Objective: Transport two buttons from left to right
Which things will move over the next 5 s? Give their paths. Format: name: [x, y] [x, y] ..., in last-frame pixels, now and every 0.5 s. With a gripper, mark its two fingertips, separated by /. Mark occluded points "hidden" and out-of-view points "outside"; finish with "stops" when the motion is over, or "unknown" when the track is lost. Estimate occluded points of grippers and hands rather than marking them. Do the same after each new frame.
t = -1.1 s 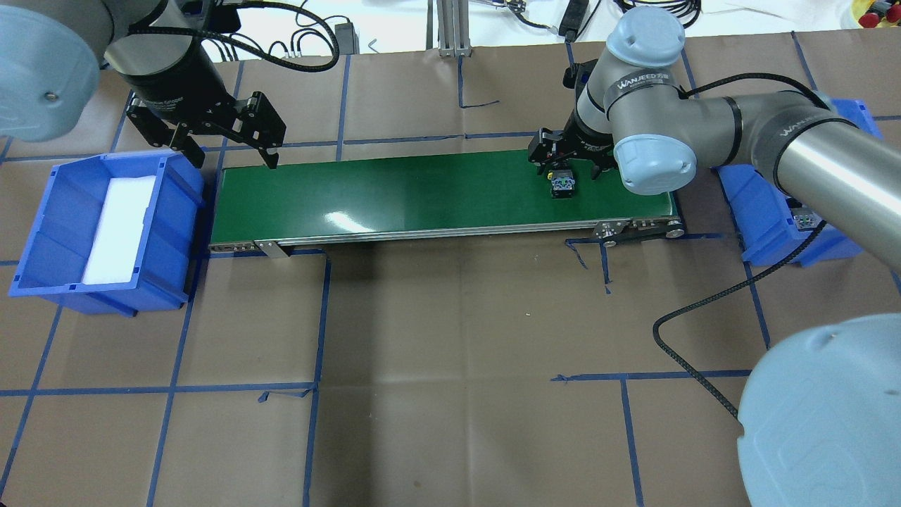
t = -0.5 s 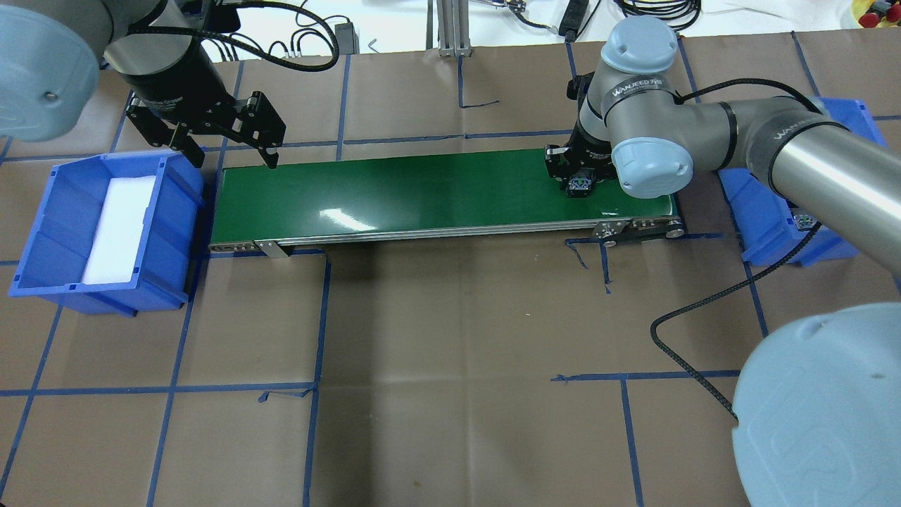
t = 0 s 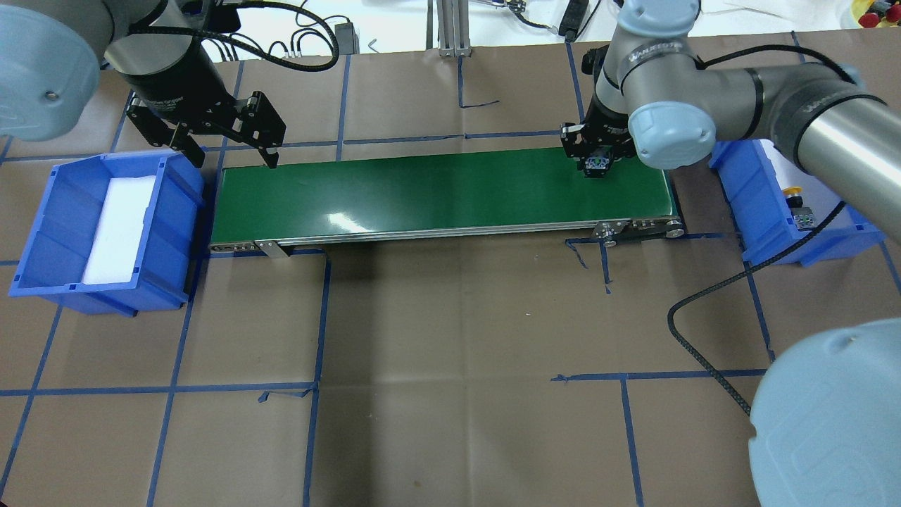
red-capped push button: [595, 161] [731, 105] [830, 101] [814, 132] [793, 144] [782, 148] stops
robot's right gripper: [582, 165]/[605, 166] [700, 109]/[726, 108] [817, 105]/[844, 103] [799, 141]/[822, 139] [777, 155]/[798, 153] [764, 160]/[793, 158] [760, 152]/[807, 148] [782, 122]/[835, 116] [811, 84]/[877, 80] [698, 72]/[771, 77] [598, 133]/[669, 131]

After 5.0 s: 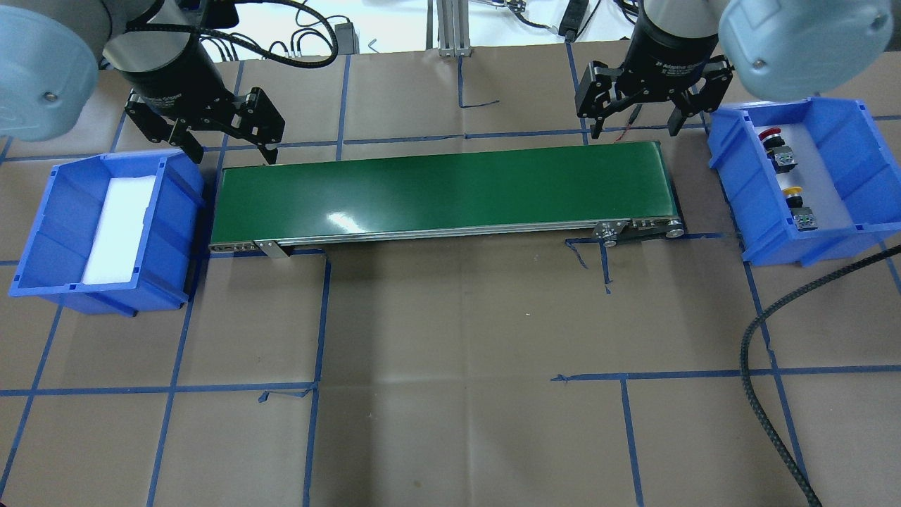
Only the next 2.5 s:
robot's right gripper: [598, 133]/[669, 131] [607, 156]/[680, 155] stops

